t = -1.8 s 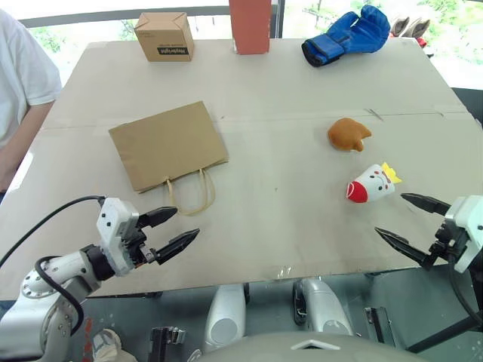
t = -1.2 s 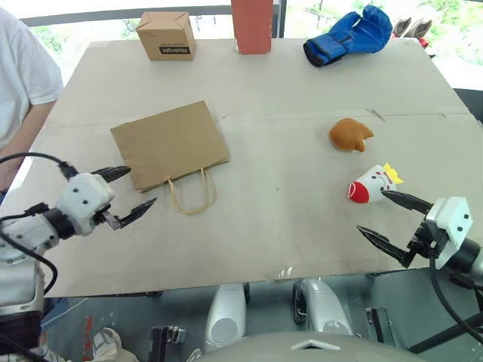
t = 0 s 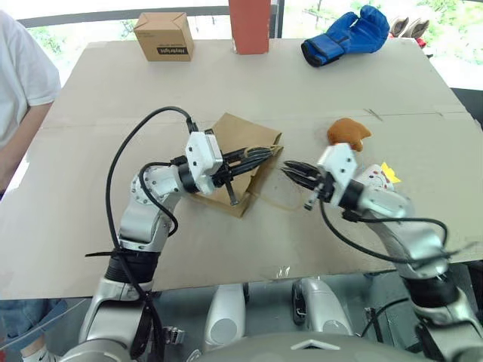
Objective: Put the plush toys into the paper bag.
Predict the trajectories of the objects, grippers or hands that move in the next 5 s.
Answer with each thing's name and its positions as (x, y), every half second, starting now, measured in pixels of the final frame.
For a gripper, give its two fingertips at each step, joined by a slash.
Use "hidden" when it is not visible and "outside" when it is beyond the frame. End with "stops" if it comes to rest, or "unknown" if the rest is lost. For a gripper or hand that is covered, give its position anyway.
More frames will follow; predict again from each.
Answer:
brown paper bag: (232, 164) (229, 157) (229, 154) (232, 155) (235, 157) (239, 161) (238, 164) (236, 165) (237, 162) (233, 160) (230, 160)
white and red french fries plush: (372, 183) (372, 183) (372, 183) (372, 183) (354, 169) (323, 144) (269, 156) hidden hidden hidden hidden
brown chicken plush: (347, 134) (347, 134) (347, 134) (347, 134) (347, 134) (347, 134) (347, 134) (347, 134) (347, 134) (329, 132) (285, 129)
left gripper: (270, 150)/(272, 154) (238, 95)/(241, 98) (237, 90)/(240, 94) (256, 106)/(258, 110) (265, 112)/(267, 116) (268, 118)/(270, 122) (273, 118)/(276, 121) (273, 121)/(275, 125) (259, 115)/(261, 118) (258, 110)/(260, 113) (269, 108)/(272, 112)
right gripper: (284, 162)/(281, 168) (259, 167)/(255, 177) (263, 162)/(254, 176) (331, 161)/(314, 179) (354, 154)/(337, 170) (325, 138)/(315, 148) (265, 152)/(261, 160) (250, 157)/(242, 180) (319, 125)/(301, 149) (328, 123)/(315, 138) (297, 128)/(291, 137)

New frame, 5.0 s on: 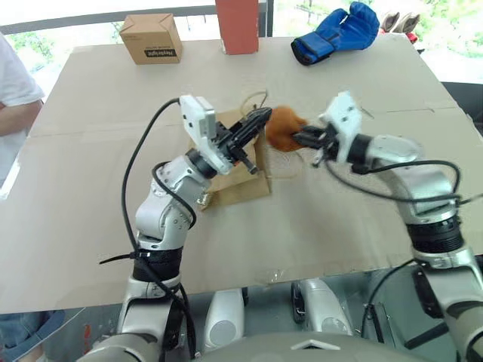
brown paper bag: (230, 160) (229, 165) (228, 168) (226, 166) (226, 162) (243, 143) (254, 131) (256, 130) (256, 126) (256, 125) (263, 130)
brown chicken plush: (285, 129) hidden hidden (243, 167) (244, 162) (248, 145) (250, 134) (250, 131) (248, 127) hidden hidden
left gripper: (269, 108)/(272, 112) (269, 113)/(271, 116) (259, 112)/(261, 115) (243, 101)/(245, 104) (239, 96)/(241, 99) (225, 77)/(227, 80) (220, 84)/(227, 91) (226, 115)/(240, 130) (229, 126)/(252, 146) (232, 123)/(256, 142) (239, 122)/(260, 141)
right gripper: (297, 128)/(291, 137) (266, 149)/(261, 169) (276, 159)/(264, 184) (315, 169)/(292, 184) (296, 170)/(286, 174) (278, 120)/(275, 124) (268, 108)/(265, 112) (260, 132)/(258, 137) (255, 149)/(252, 157) (248, 149)/(246, 155) (270, 152)/(263, 163)

